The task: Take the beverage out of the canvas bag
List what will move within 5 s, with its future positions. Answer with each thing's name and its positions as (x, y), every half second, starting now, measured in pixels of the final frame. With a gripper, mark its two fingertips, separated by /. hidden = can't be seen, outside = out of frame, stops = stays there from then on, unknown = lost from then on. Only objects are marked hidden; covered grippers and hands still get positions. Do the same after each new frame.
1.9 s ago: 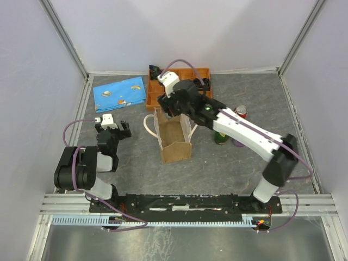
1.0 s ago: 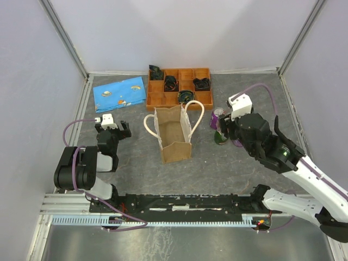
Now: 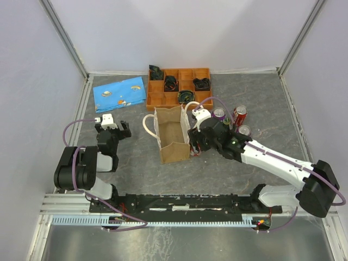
red cola can: (196, 146) (192, 146) (199, 138) (204, 132) stops
robot's right gripper: (191, 144)/(203, 138) (187, 145)/(198, 138) (194, 135)/(207, 129) (198, 130)/(210, 125) (198, 131)/(210, 127) (194, 134)/(210, 128) (199, 122)/(218, 116) (218, 108)/(241, 105) (257, 95)/(279, 101) (281, 91)/(298, 101) (278, 93)/(296, 104)

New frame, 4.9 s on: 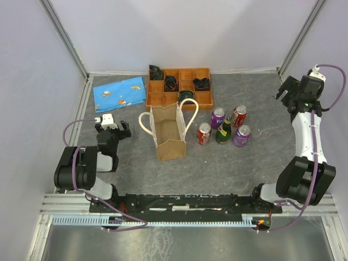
robot's right gripper: (278, 94)/(296, 104) (277, 93)/(294, 103) (276, 92)/(293, 102) (275, 92)/(292, 102) (273, 93)/(290, 102) (271, 92)/(289, 102) (271, 92)/(288, 101) stops

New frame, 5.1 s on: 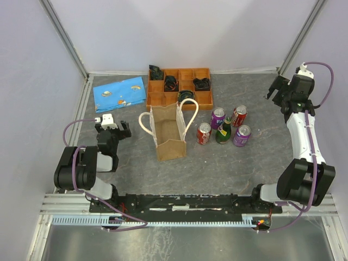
robot's right gripper: (268, 93)/(286, 101) (268, 93)/(286, 101) (268, 93)/(286, 101) (263, 94)/(281, 100) (263, 91)/(282, 97) (262, 91)/(281, 96) (263, 91)/(282, 96) (263, 89)/(282, 95) (264, 90)/(284, 94) (268, 91)/(288, 96) (269, 91)/(290, 97)

